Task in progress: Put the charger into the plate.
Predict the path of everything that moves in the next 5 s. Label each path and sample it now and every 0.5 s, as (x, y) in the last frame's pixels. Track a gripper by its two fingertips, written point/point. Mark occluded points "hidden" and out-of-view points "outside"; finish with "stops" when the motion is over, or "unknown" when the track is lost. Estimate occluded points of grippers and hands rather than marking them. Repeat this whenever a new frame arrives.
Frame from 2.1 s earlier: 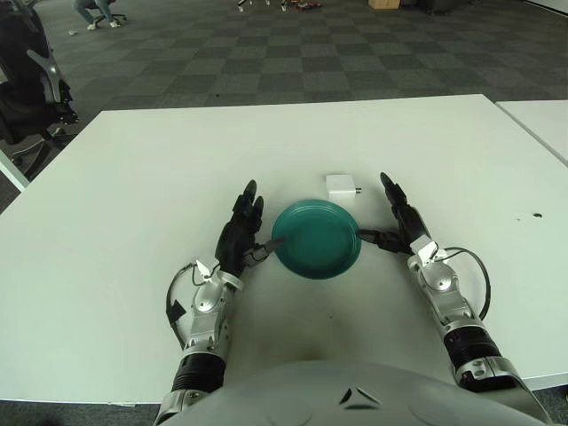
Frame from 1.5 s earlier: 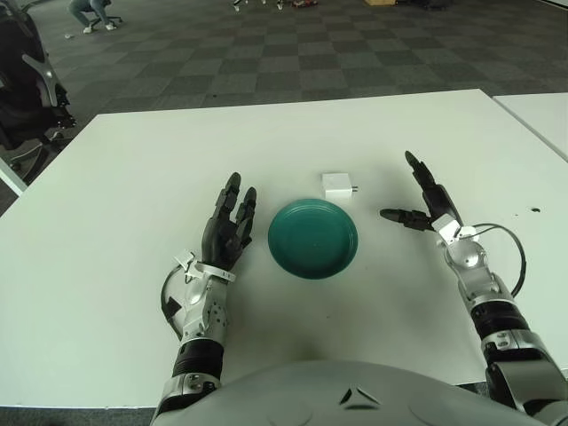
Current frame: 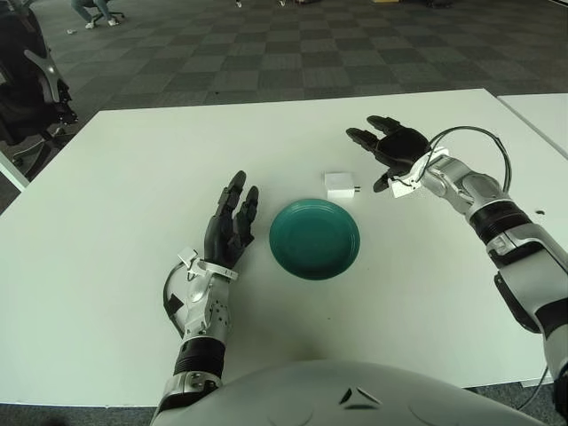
left gripper: (252, 238)/(242, 172) (251, 237)/(241, 171) (250, 236)/(239, 170) (248, 235)/(238, 169) (249, 235)/(240, 168) (251, 234)/(242, 168) (253, 233)/(245, 168) (253, 233)/(246, 168) (252, 234)/(243, 169) (260, 237)/(254, 170) (261, 237)/(254, 170)
right gripper: (375, 190)/(347, 131) (370, 199)/(339, 143) (359, 197)/(329, 144) (349, 199)/(324, 146) (347, 200)/(324, 148) (343, 201)/(325, 151) (340, 203)/(326, 154) (339, 203)/(329, 156) (342, 201)/(335, 157) (342, 201)/(338, 167) (346, 202)/(341, 171)

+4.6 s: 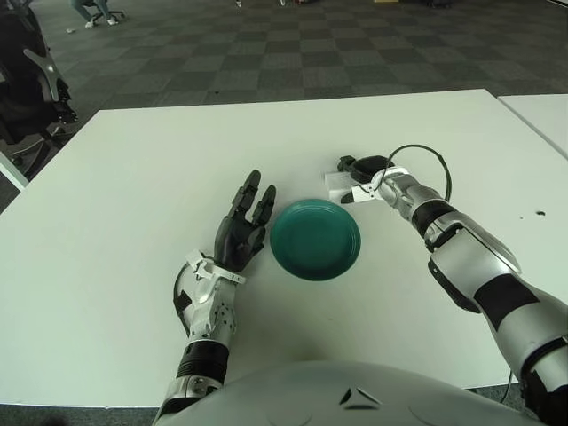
white charger: (340, 185) (343, 187) (346, 189) (349, 184) (349, 166) (331, 143) (320, 157) (315, 191) (315, 221) (320, 237) (316, 234)
left gripper: (262, 238)/(257, 170) (260, 237)/(254, 170) (259, 236)/(251, 170) (257, 235)/(248, 170) (260, 234)/(245, 171) (265, 229)/(244, 168) (264, 224)/(242, 165) (262, 223)/(242, 164) (261, 222)/(241, 163) stops
right gripper: (342, 201)/(339, 169) (347, 203)/(341, 171) (352, 204)/(343, 174) (356, 197)/(348, 168) (355, 179)/(350, 149) (338, 159)/(332, 124) (330, 173)/(318, 137) (327, 205)/(311, 170) (331, 233)/(308, 199) (336, 249)/(310, 215) (329, 251)/(303, 214)

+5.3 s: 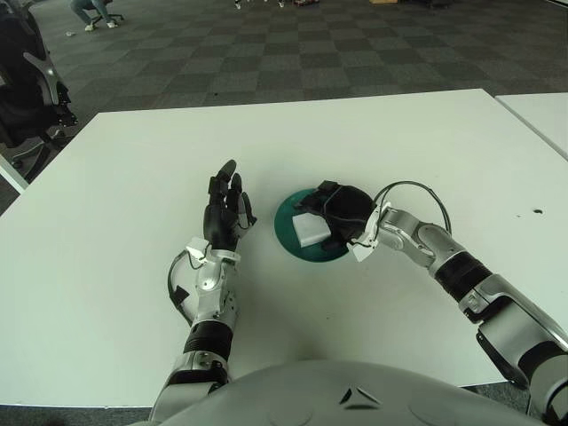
left gripper: (256, 219)/(233, 161) (256, 221)/(233, 162) (257, 223)/(233, 164) (258, 227)/(235, 167) (260, 232)/(237, 170) (259, 232)/(239, 168) (259, 231)/(242, 166) (260, 226)/(242, 159) (262, 222)/(244, 154) stops
right gripper: (323, 247)/(296, 206) (319, 242)/(292, 196) (315, 238)/(288, 185) (325, 216)/(306, 160) (335, 193)/(325, 134) (360, 206)/(356, 145) (374, 209)/(377, 147) (370, 212)/(371, 149) (368, 213)/(366, 155) (370, 209)/(372, 154) (370, 206)/(375, 152)

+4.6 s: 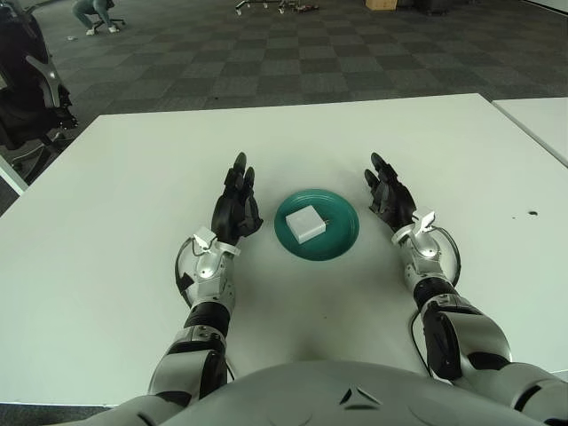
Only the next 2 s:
left gripper: (262, 221)/(242, 153) (261, 221)/(241, 154) (260, 220)/(240, 155) (265, 225)/(246, 156) (264, 229)/(245, 168)

